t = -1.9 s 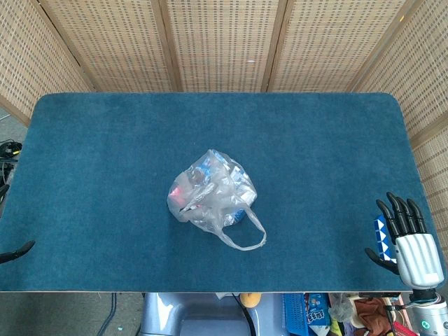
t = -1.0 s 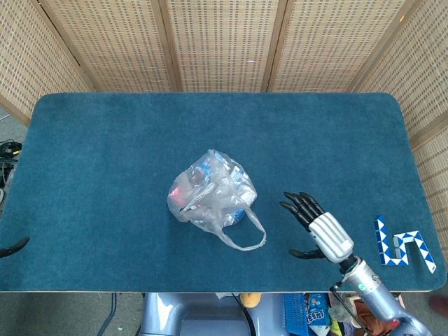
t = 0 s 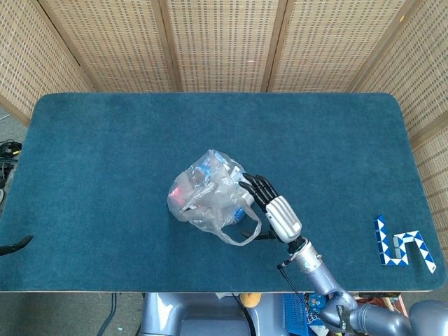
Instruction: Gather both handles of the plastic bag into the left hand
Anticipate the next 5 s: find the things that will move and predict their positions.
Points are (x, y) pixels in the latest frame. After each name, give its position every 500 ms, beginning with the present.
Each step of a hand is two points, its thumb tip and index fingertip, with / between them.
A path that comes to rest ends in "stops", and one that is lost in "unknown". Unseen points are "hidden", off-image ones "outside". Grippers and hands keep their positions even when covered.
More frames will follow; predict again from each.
left robot hand: (33, 236)/(2, 185) (35, 236)/(7, 182) (33, 235)/(2, 182) (37, 234)/(7, 179) (51, 233)/(31, 173) (89, 230)/(88, 168) (137, 223)/(159, 174) (157, 231)/(183, 191) (167, 237)/(195, 204) (177, 234)/(203, 206) (186, 226)/(199, 204)
right robot hand: (242, 233)/(239, 183) (227, 218)/(239, 163) (220, 200)/(239, 143) (218, 179)/(233, 122) (221, 156)/(229, 106) (219, 161)/(222, 112) (220, 160)/(221, 112) (223, 157)/(223, 109) (223, 157)/(223, 109) (222, 156)/(221, 109) (226, 156)/(226, 110)

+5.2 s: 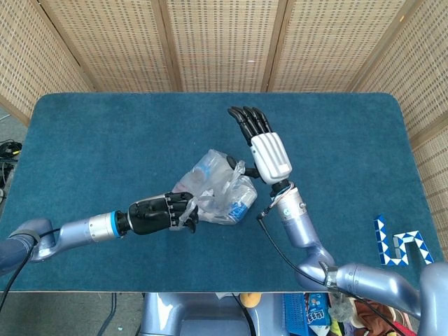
translucent plastic bag with groceries: (214, 190) (211, 190) (212, 190) (212, 190) (212, 191) (212, 192) (213, 190) (211, 189) (208, 187) stops
left robot hand: (189, 223)/(197, 203) (172, 212)/(190, 190) (167, 223)/(181, 198) (167, 244)/(199, 218) (186, 247)/(223, 231) (191, 245)/(221, 256) (193, 237)/(210, 233) (164, 204)/(189, 204) (151, 186)/(175, 180) (143, 181)/(163, 167) (148, 188)/(166, 172)
right robot hand: (227, 156)/(228, 110) (236, 156)/(237, 110) (237, 155)/(239, 109) (238, 155)/(239, 108) (238, 155)/(239, 109) (239, 155)/(239, 108) (241, 154)/(243, 107) (242, 153)/(244, 106) (239, 153)/(241, 104) (222, 147)/(224, 93) (211, 145)/(208, 89)

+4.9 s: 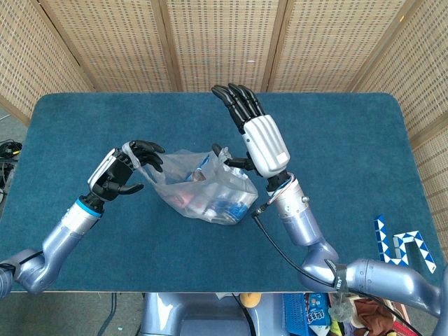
translucent plastic bag with groceries: (204, 186) (206, 188) (207, 188) (209, 188) (210, 189) stops
left robot hand: (143, 186)/(162, 171) (167, 196)/(184, 179) (181, 197)/(197, 180) (191, 201)/(202, 181) (198, 204)/(209, 176) (203, 218)/(215, 179) (209, 220)/(220, 180) (219, 220)/(224, 177) (227, 215)/(229, 169) (230, 211)/(232, 162) (229, 209)/(234, 163)
right robot hand: (214, 145)/(211, 89) (199, 147)/(195, 89) (195, 146)/(186, 94) (188, 146)/(177, 96) (185, 153)/(171, 103) (185, 157)/(173, 108) (186, 164)/(172, 115) (185, 165)/(171, 116) (186, 170)/(172, 121) (196, 166)/(183, 117) (204, 162)/(193, 113)

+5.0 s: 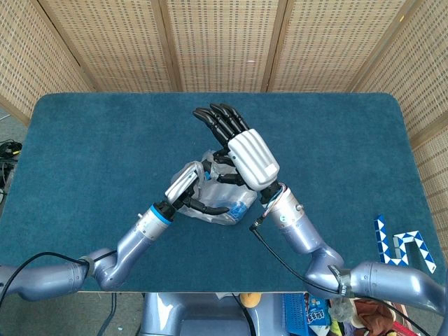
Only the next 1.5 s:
left robot hand: (229, 209)/(234, 163) (232, 209)/(233, 160) (228, 207)/(234, 153) (226, 201)/(235, 148)
right robot hand: (204, 162)/(193, 113) (198, 195)/(184, 132) (214, 195)/(203, 132) (251, 183)/(249, 119)

